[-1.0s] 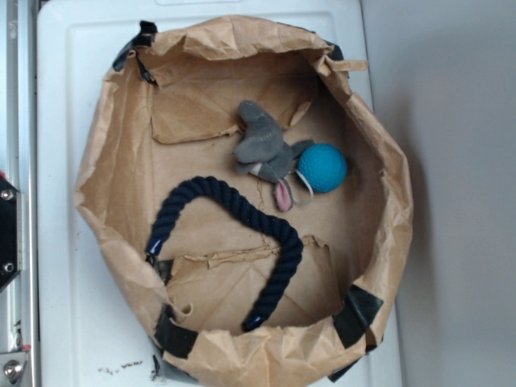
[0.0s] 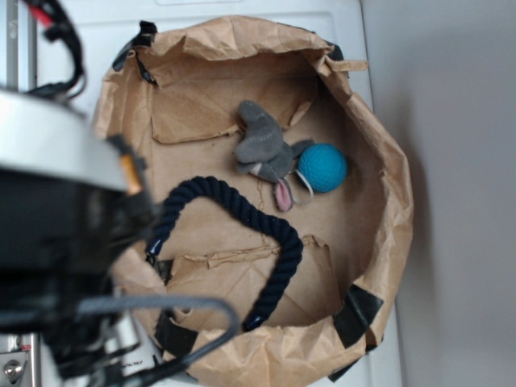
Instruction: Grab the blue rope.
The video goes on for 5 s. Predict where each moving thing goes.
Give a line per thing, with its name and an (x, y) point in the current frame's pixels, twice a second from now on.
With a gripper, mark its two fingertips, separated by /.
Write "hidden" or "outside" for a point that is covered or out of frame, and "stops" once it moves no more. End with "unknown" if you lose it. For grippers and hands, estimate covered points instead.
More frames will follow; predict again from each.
dark blue rope: (237, 234) (237, 234) (237, 234) (237, 234) (237, 234) (237, 234) (236, 234) (232, 233) (223, 230) stops
gray plush bunny: (267, 150) (267, 150) (267, 150) (267, 150) hidden (264, 157) (259, 162) (257, 164) (257, 163) hidden hidden
black robot gripper: outside outside outside (180, 210)/(235, 166) (256, 206)/(300, 168) (250, 230)/(290, 193) (240, 241)/(278, 207) (240, 242)/(268, 219) (235, 235)/(263, 212) (229, 227)/(271, 193) (234, 218)/(278, 179)

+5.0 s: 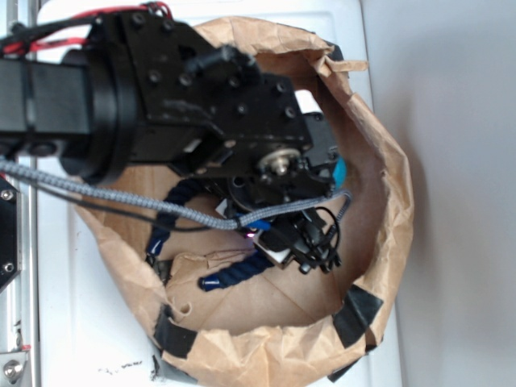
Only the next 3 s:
dark blue rope: (223, 230) (223, 230) (223, 230) (226, 232) (227, 233) (230, 226) (237, 219)
black robot gripper: (234, 218)/(278, 179) (232, 242)/(273, 207) (256, 258)/(293, 226) (257, 247)/(282, 225) (260, 235)/(274, 223) (256, 225)/(272, 211) (248, 212)/(267, 194)

